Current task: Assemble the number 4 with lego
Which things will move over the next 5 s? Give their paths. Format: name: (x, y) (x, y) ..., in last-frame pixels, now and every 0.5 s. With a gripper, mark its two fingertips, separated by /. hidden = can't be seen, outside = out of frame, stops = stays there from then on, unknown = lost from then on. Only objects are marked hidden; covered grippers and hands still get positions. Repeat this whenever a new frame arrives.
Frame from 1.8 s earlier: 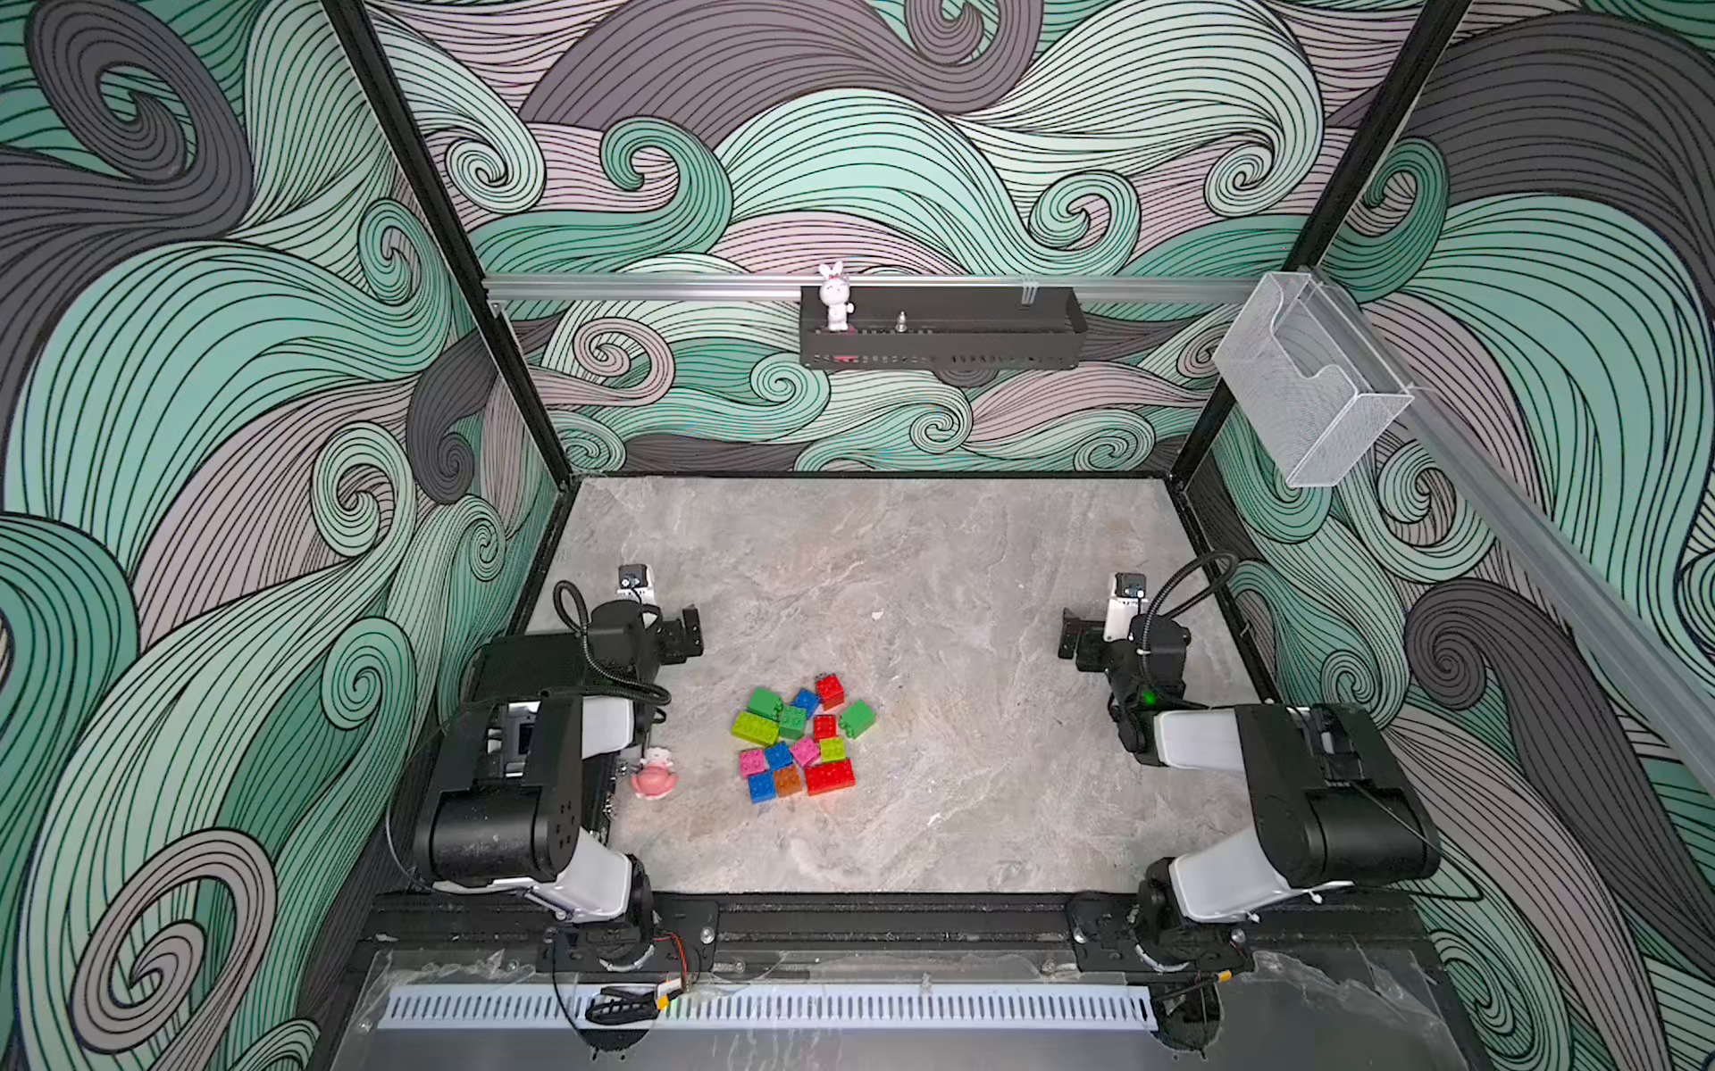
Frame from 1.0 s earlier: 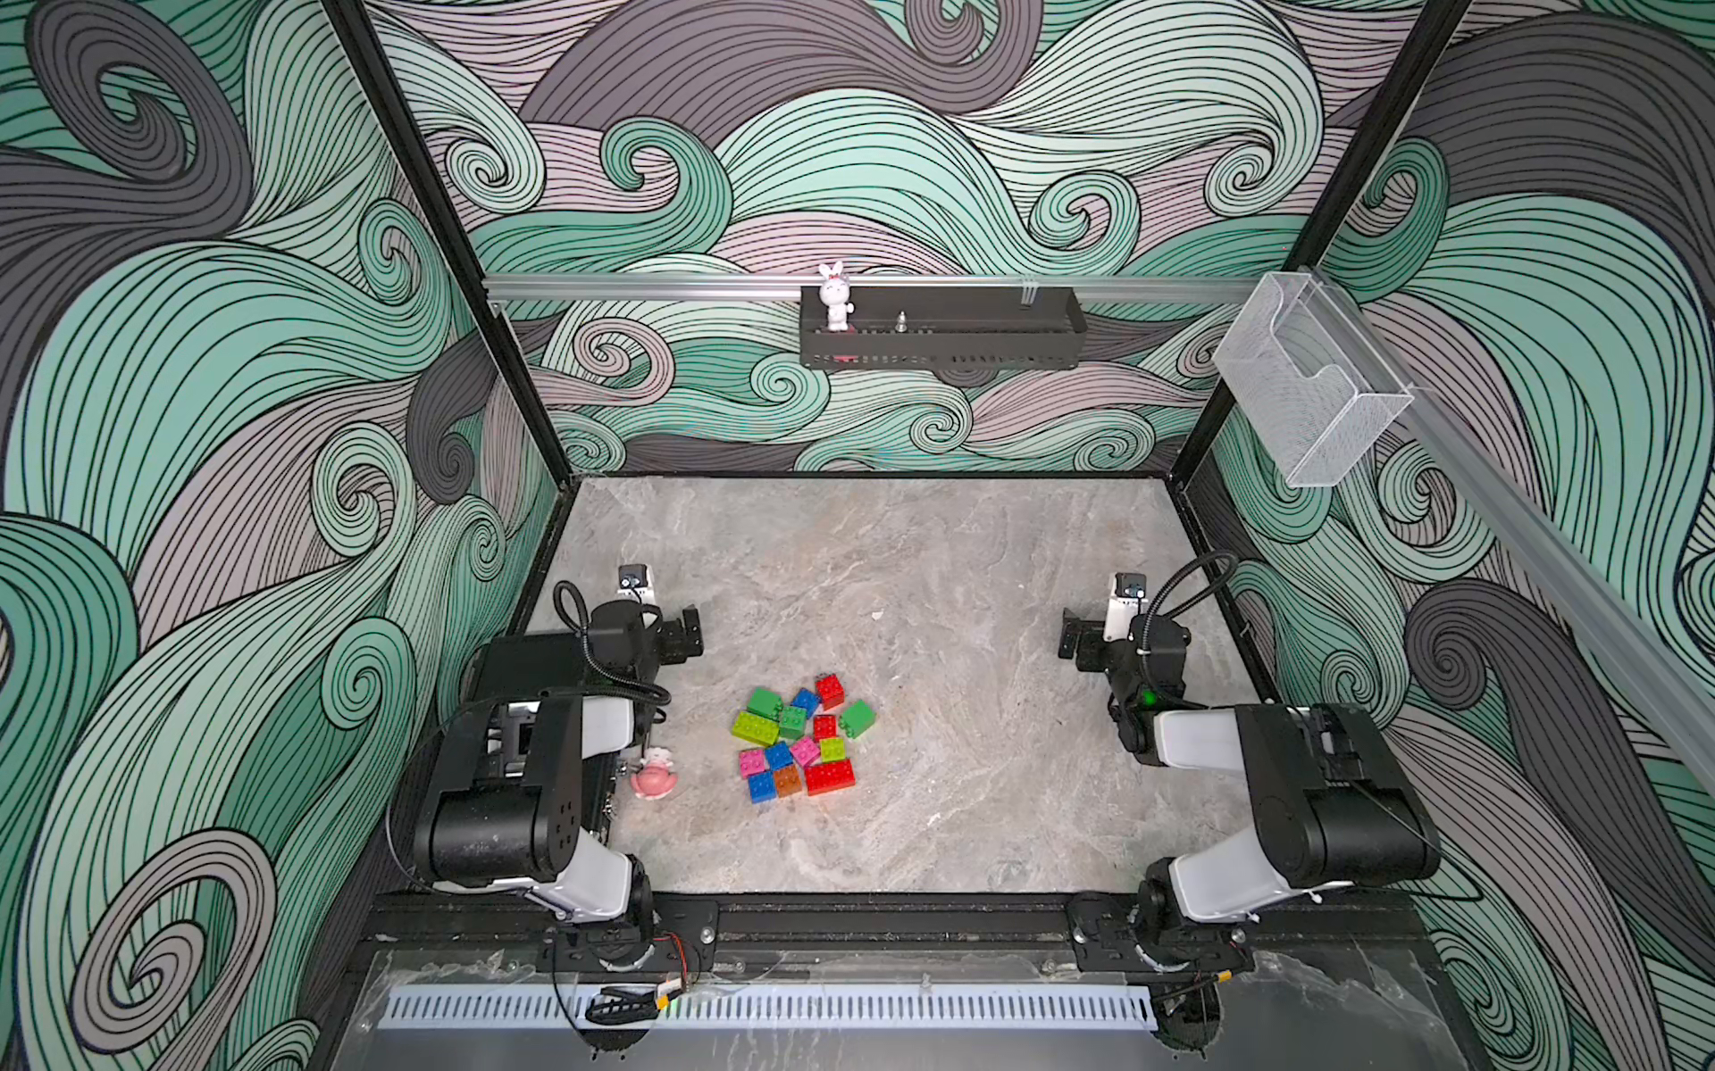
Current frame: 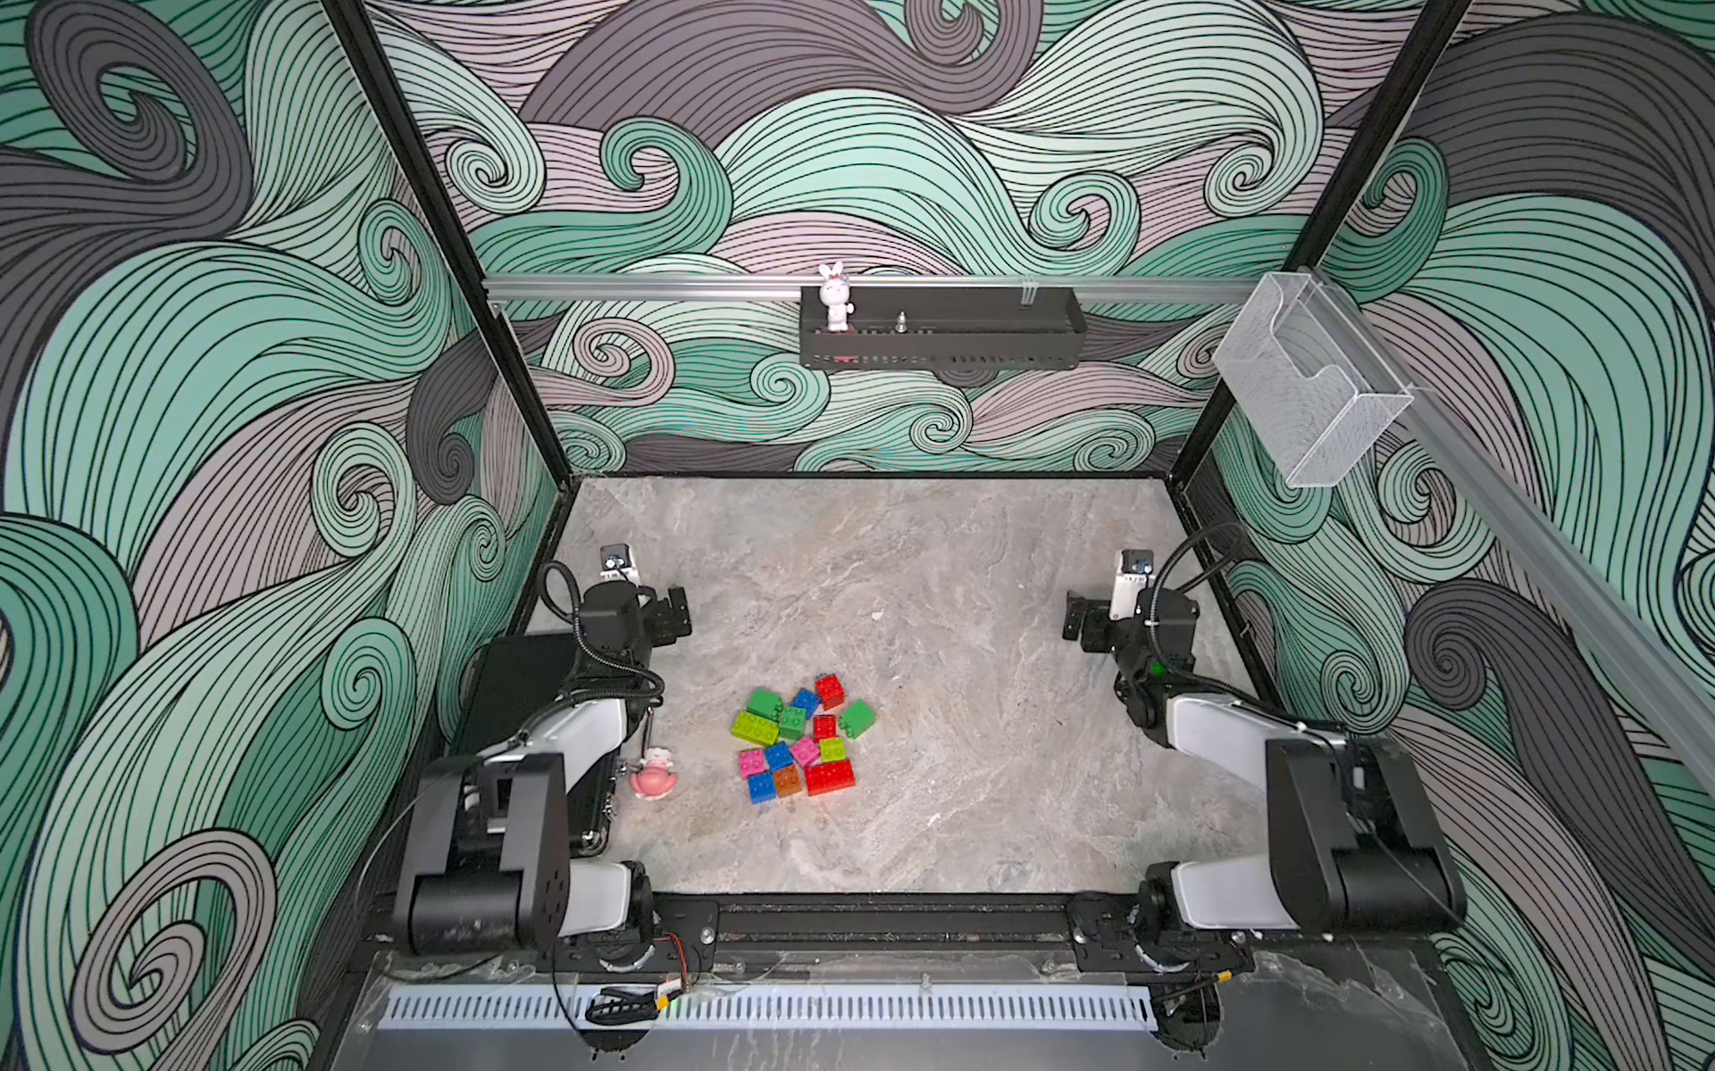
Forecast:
orange brick: (788, 782) (788, 782) (788, 782) (790, 782) hidden hidden (823, 739) hidden hidden hidden hidden
small red brick: (823, 726) (823, 726) (823, 726) (823, 726) (832, 713) (844, 697) (847, 693) hidden hidden hidden hidden
pink brick: (804, 750) (804, 750) (804, 750) (804, 750) (814, 735) (826, 716) (828, 712) hidden hidden hidden hidden
blue brick: (761, 787) (761, 787) (761, 787) hidden hidden hidden (799, 755) stops
blue brick: (777, 755) (777, 755) (777, 755) (777, 755) hidden hidden (801, 728) hidden (801, 728) stops
robot's left gripper: (609, 598)/(675, 588) (661, 580)/(724, 550) (702, 767)/(767, 740) (752, 810)/(790, 792) (765, 810)/(797, 797) (808, 779)/(837, 774) (704, 750)/(773, 732) (642, 761)/(711, 726) (631, 772)/(698, 731) stops
robot's right gripper: (1070, 592)/(1134, 595) (1036, 598)/(1094, 612) (1004, 746)/(1059, 760) (983, 735)/(1035, 744) (975, 739)/(1025, 743) (949, 763)/(998, 755) (853, 819)/(883, 776) (818, 792)/(834, 761) (825, 760)/(836, 742) (824, 764)/(840, 740) (815, 753)/(833, 727)

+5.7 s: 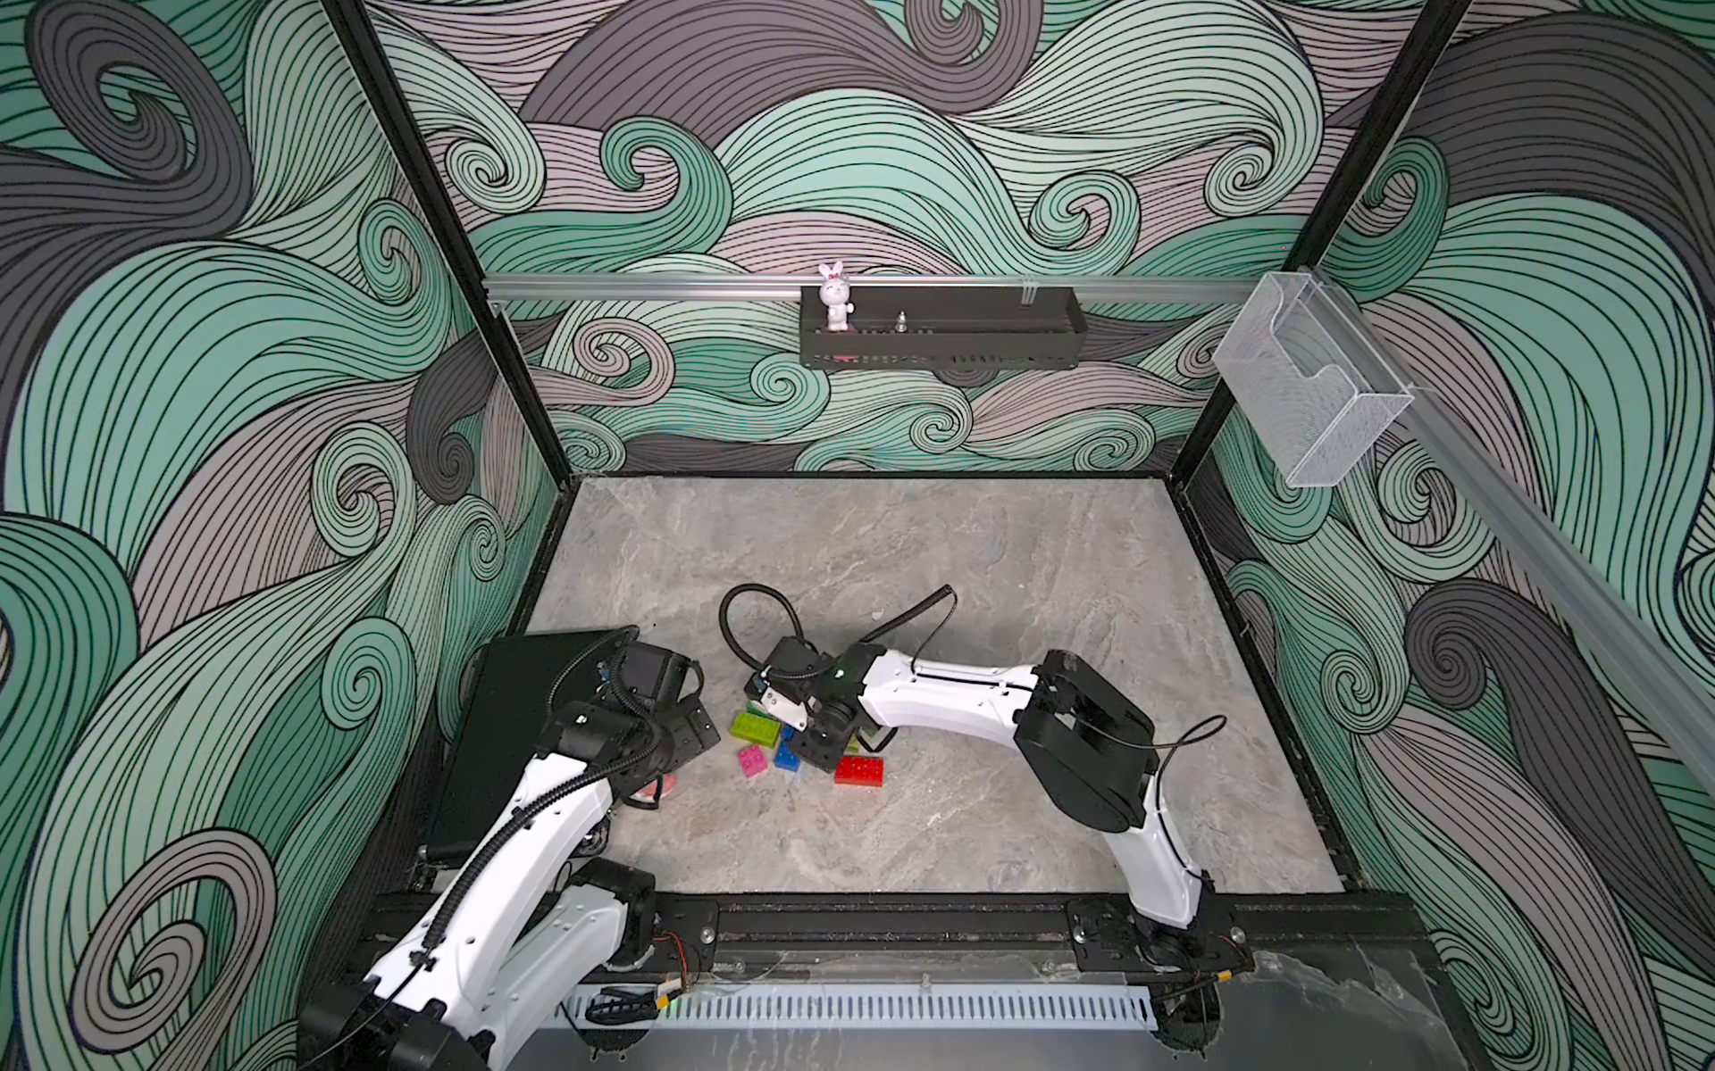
robot's left gripper: (632, 772)/(698, 730) (637, 772)/(702, 730) (659, 774)/(722, 733) (657, 773)/(721, 733) (656, 773)/(719, 733) (656, 773)/(719, 733) (656, 773)/(719, 733) (656, 773)/(719, 733) (656, 774)/(720, 734) (662, 780)/(726, 742) (672, 782)/(736, 745)
robot's right gripper: (809, 754)/(822, 729) (815, 747)/(826, 728) (850, 752)/(857, 732) (848, 762)/(848, 741) (848, 754)/(847, 733) (852, 748)/(851, 727) (850, 746)/(849, 726) (852, 747)/(849, 726) (856, 746)/(853, 726) (863, 747)/(861, 726) (923, 768)/(923, 746)

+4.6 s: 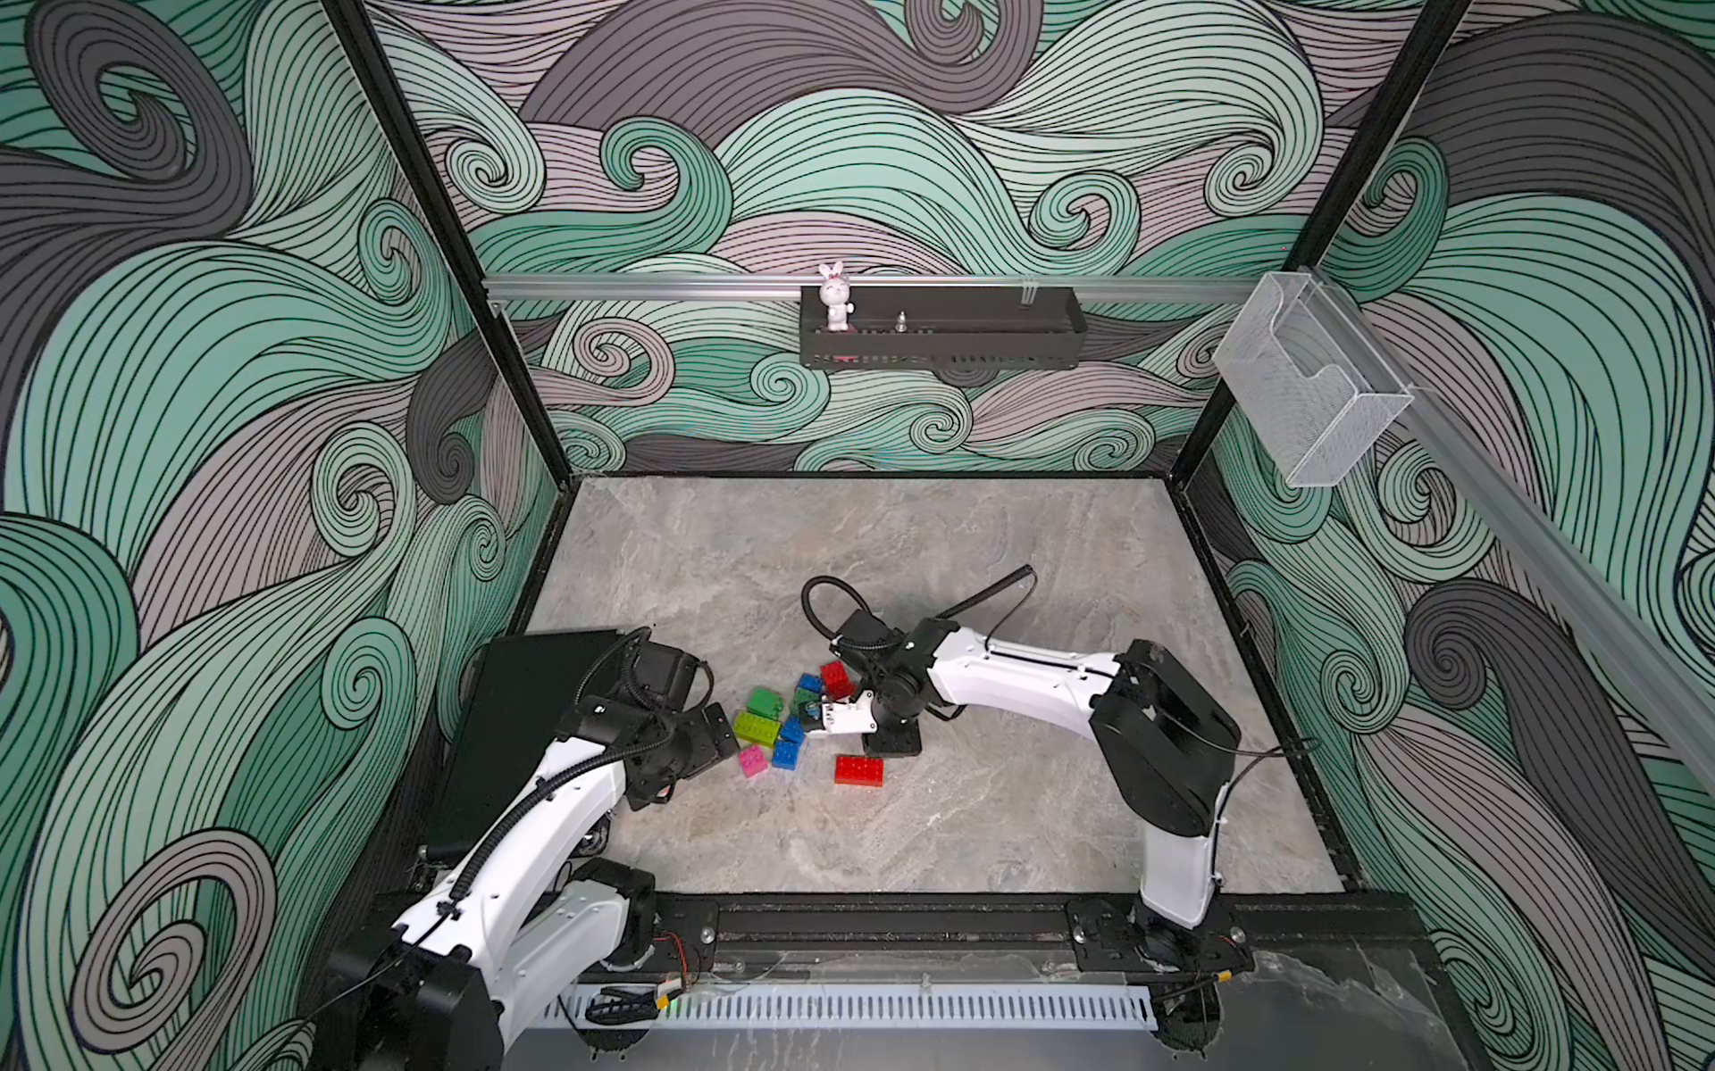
robot's left gripper: (662, 781)/(727, 743) (676, 782)/(739, 745) (693, 777)/(755, 742) (694, 775)/(757, 740) (695, 774)/(758, 740) (694, 758)/(757, 724) (677, 751)/(740, 716) stops
robot's right gripper: (875, 754)/(872, 732) (931, 775)/(930, 753) (922, 782)/(919, 760) (910, 775)/(906, 753) (905, 778)/(900, 741) (879, 700)/(917, 673) (845, 738)/(878, 713) (840, 729)/(874, 702) (856, 718)/(882, 696) (839, 706)/(868, 681) (839, 700)/(862, 682)

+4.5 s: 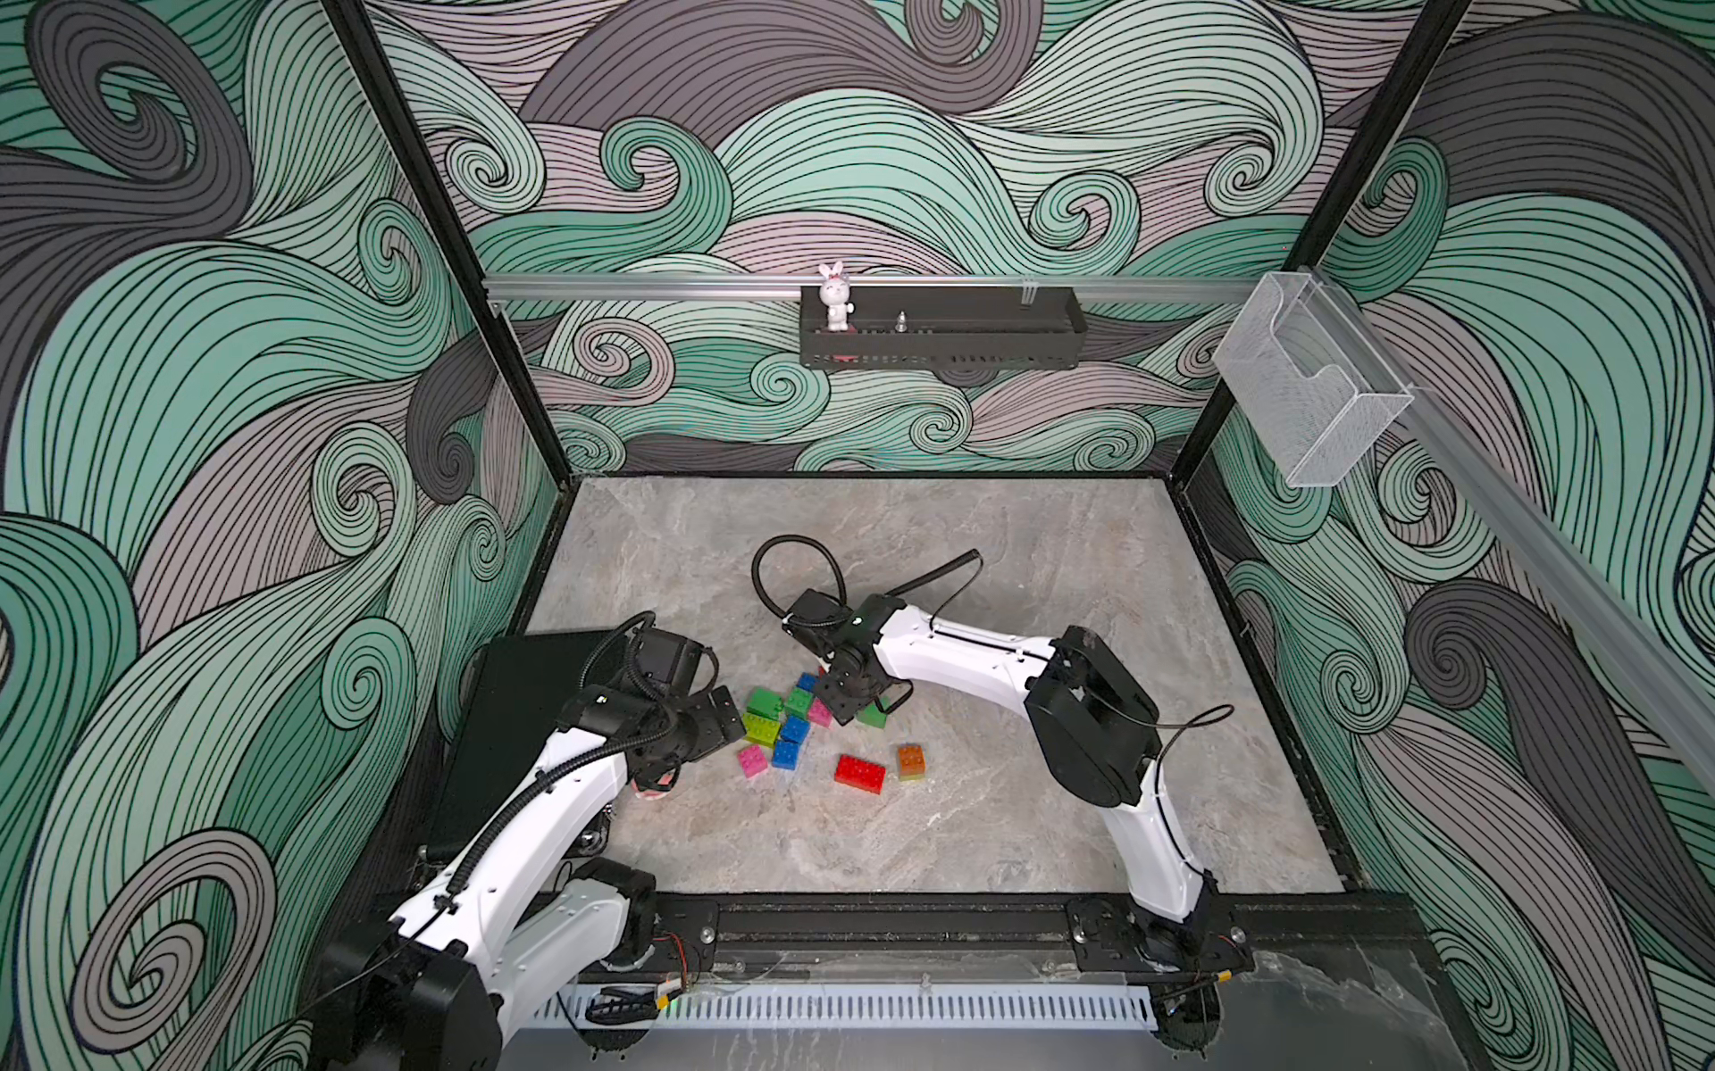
robot's left gripper: (671, 759)/(735, 724) (670, 761)/(734, 725) (670, 761)/(734, 725) (670, 762)/(734, 726) (686, 764)/(752, 735) (775, 753)/(844, 754) (776, 764)/(844, 766) (770, 761)/(839, 764) (767, 763)/(836, 766) (764, 765)/(833, 768) (751, 765)/(820, 764)
robot's right gripper: (839, 706)/(868, 681) (839, 700)/(862, 682) (835, 695)/(855, 682) (838, 699)/(859, 685) (864, 688)/(882, 678) (942, 745)/(963, 741) (929, 764)/(950, 761) (920, 755)/(942, 752) stops

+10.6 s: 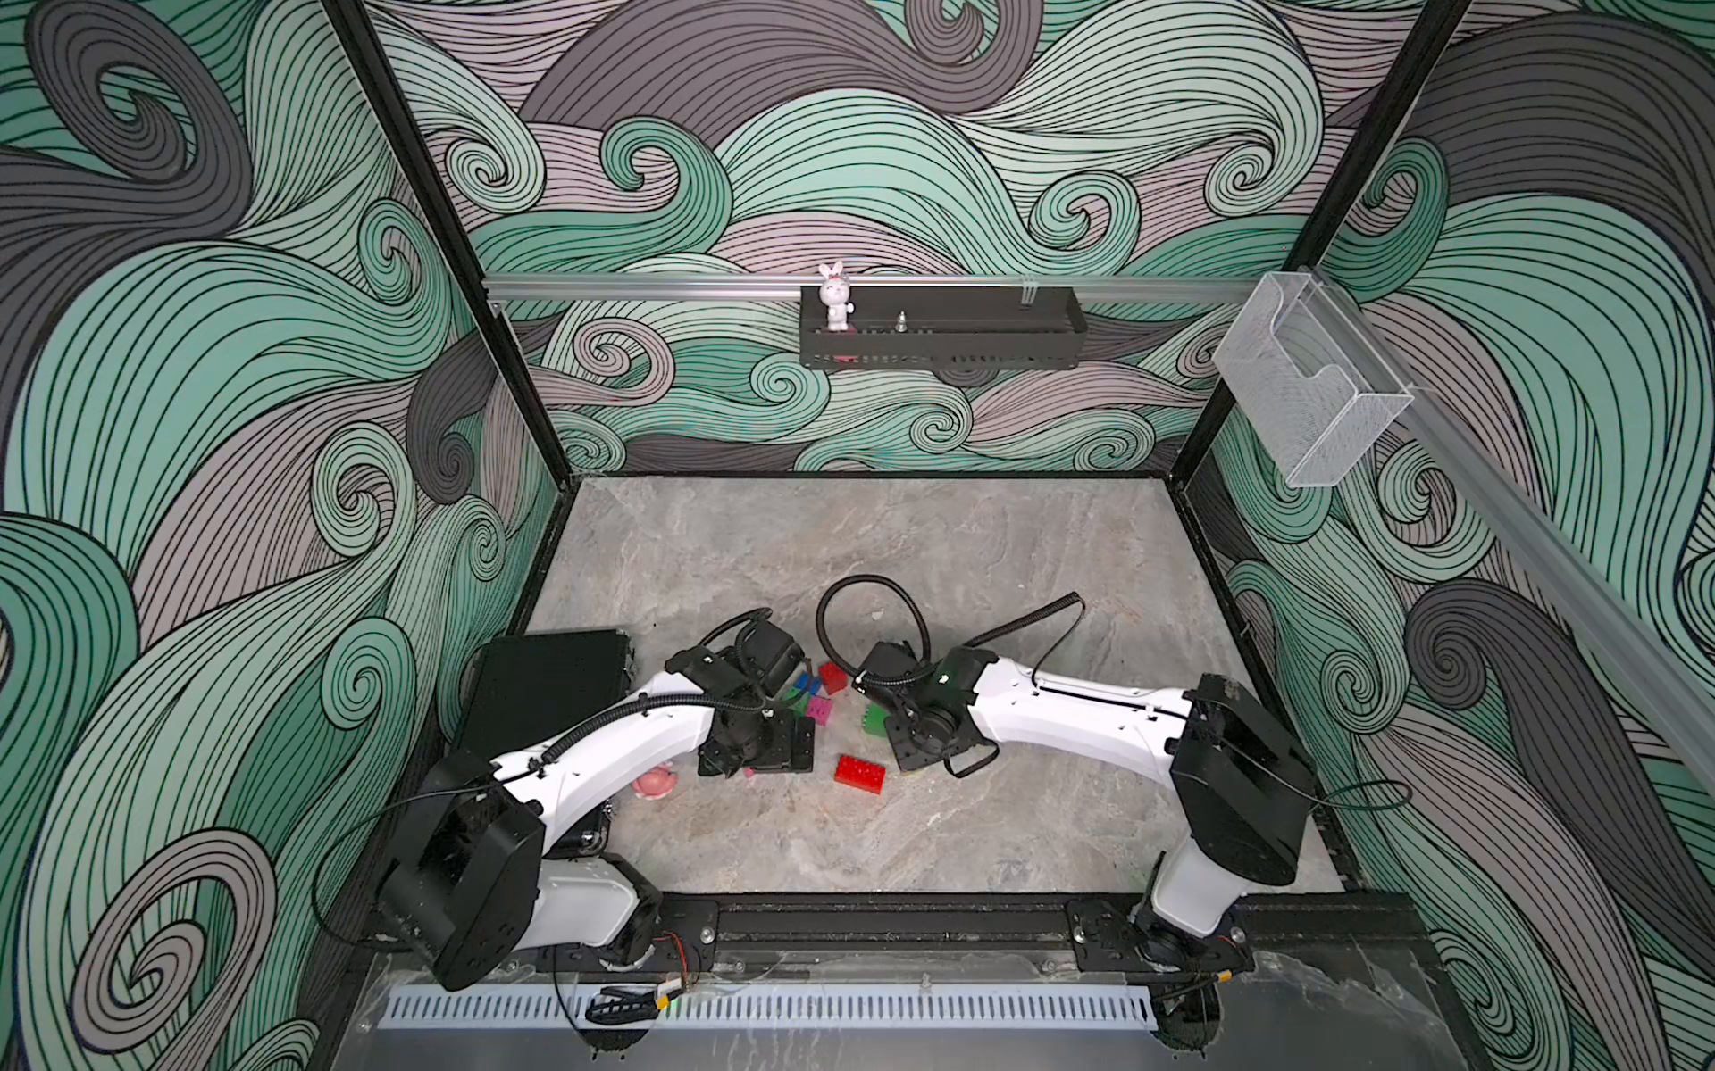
long red brick: (857, 774) (857, 774) hidden hidden hidden (831, 740) stops
robot's left gripper: (737, 765)/(806, 762) (744, 765)/(812, 761) (701, 751)/(767, 723) (689, 756)/(753, 722) (715, 767)/(771, 733) (778, 759)/(815, 745) (803, 770)/(838, 761) (801, 746)/(837, 742) (812, 727)/(854, 728) (824, 721)/(867, 727) (813, 746)/(853, 755)
robot's right gripper: (913, 749)/(936, 740) (903, 748)/(944, 728) (876, 825)/(888, 777) (853, 801)/(850, 760) (848, 768)/(844, 736) (855, 753)/(852, 703) (915, 705)/(958, 638) (954, 692)/(1018, 657) (951, 690)/(1017, 660) (948, 693)/(1013, 663) (939, 696)/(1002, 665)

